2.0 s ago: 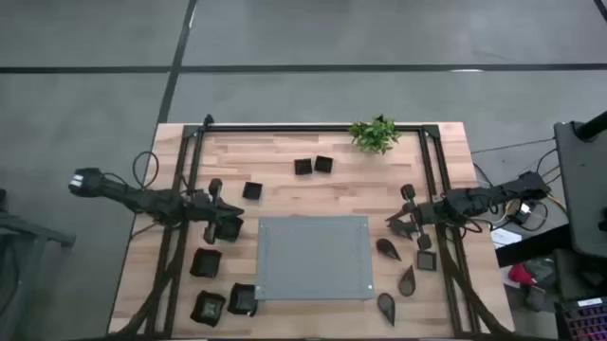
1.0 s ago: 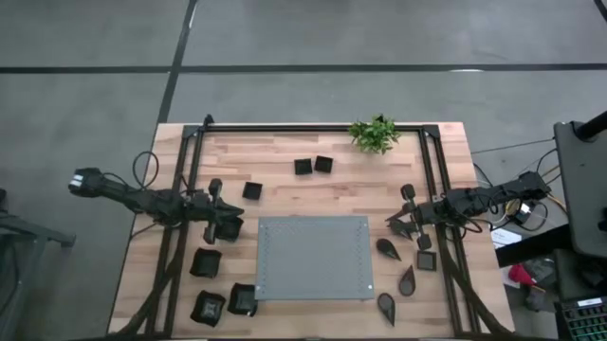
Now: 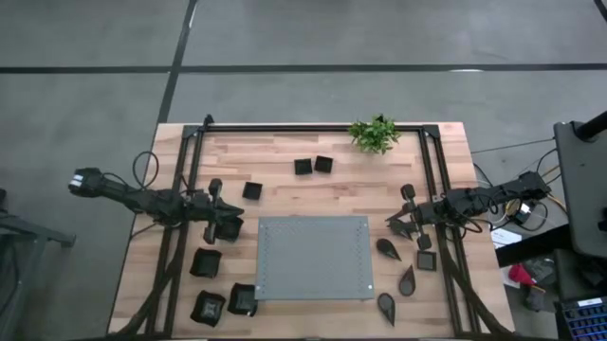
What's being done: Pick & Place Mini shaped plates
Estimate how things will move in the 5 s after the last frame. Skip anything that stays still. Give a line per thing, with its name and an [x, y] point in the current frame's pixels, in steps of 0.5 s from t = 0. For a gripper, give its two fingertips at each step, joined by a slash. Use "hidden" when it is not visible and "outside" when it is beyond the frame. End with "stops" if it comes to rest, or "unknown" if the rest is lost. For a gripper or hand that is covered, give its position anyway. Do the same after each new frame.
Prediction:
robot's right gripper: [386, 225]/[385, 221] [388, 225]/[387, 221] [399, 218]/[397, 214] [388, 242]/[387, 241] [407, 253]/[407, 253] [424, 277]/[424, 273] [423, 279]/[423, 271] [425, 273]/[425, 267] [423, 271]/[423, 266] [423, 269]/[423, 267] [425, 266]/[425, 266]

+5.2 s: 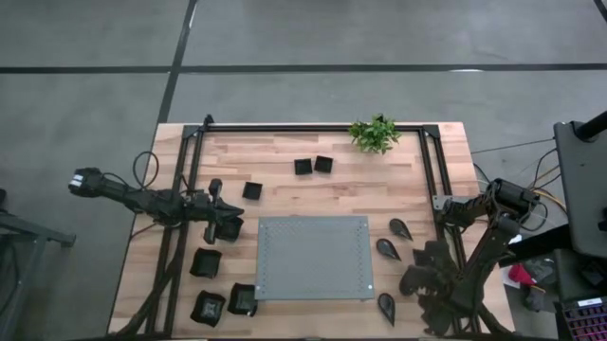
small black square plate: [423, 259] [399, 259] [376, 247] [357, 236] [355, 232] [354, 230] [354, 234] stops
robot's right gripper: [421, 266]/[421, 266] [398, 270]/[398, 270] [376, 253]/[376, 253] [356, 244]/[356, 244] [353, 239]/[353, 239] [354, 240]/[354, 240] [350, 247]/[350, 244] [344, 249]/[344, 244] [337, 209]/[336, 204] [322, 176]/[322, 172] [325, 141]/[324, 137]

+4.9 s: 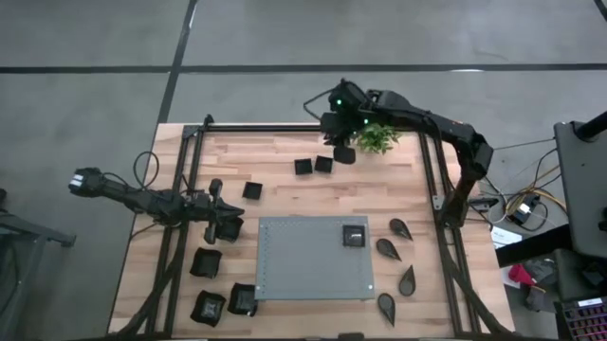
robot's right gripper: [325, 143]/[325, 139] [333, 145]/[333, 143] [333, 151]/[333, 147] [325, 160]/[325, 150] [326, 171]/[327, 161] [325, 176]/[325, 167] [324, 176]/[324, 167] [322, 177]/[322, 170] [321, 175]/[321, 169] [322, 169]/[322, 169] [325, 161]/[325, 161]

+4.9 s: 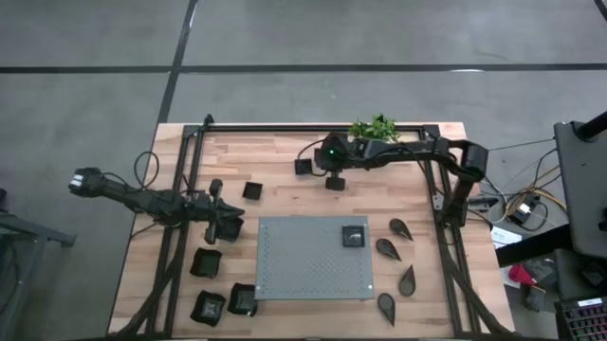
small black square plate: [323, 158] [332, 176] [340, 194] [346, 209] [349, 219] [352, 229] [353, 233] stops
robot's right gripper: [323, 162]/[323, 162] [333, 169]/[333, 169] [340, 193]/[340, 193] [349, 229]/[349, 229] [356, 245]/[356, 245] [357, 244]/[357, 244] [355, 244]/[355, 240] [351, 232]/[352, 226] [326, 205]/[326, 199] [299, 176]/[299, 163] [295, 166]/[295, 155]

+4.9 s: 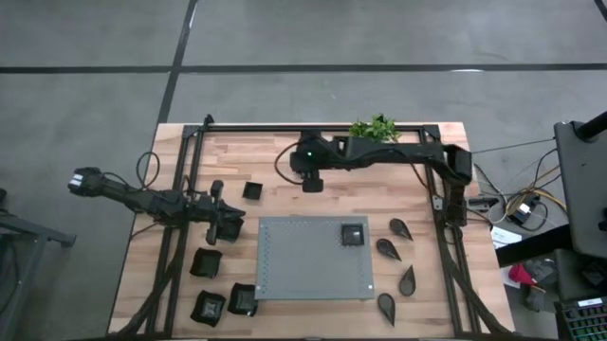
robot's right gripper: [296, 166]/[296, 155] [295, 171]/[294, 160] [303, 177]/[302, 168] [303, 178]/[302, 170] [304, 174]/[303, 166] [306, 175]/[305, 168] [304, 175]/[304, 168] [304, 175]/[303, 169] [303, 171]/[303, 171] [304, 166]/[304, 166] [306, 163]/[306, 163]

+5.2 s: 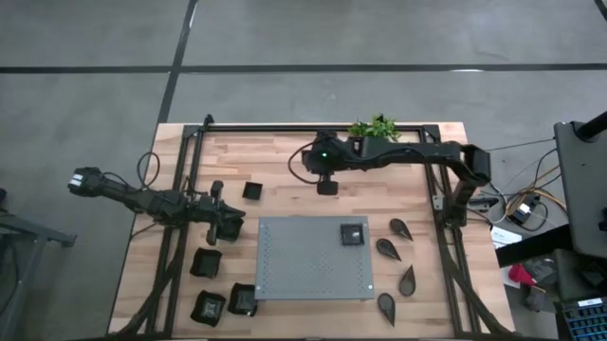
small black square plate: [311, 159] [331, 178] [342, 202] [349, 225] [351, 231] [351, 232] [351, 233] hidden [352, 233] stops
robot's right gripper: [311, 164]/[311, 164] [331, 183]/[331, 183] [346, 220]/[346, 220] [353, 236]/[353, 236] [354, 239]/[354, 239] [353, 240]/[353, 237] [349, 243]/[348, 236] [332, 216]/[332, 210] [314, 187]/[314, 183] [307, 180]/[307, 179] [326, 178]/[326, 178]

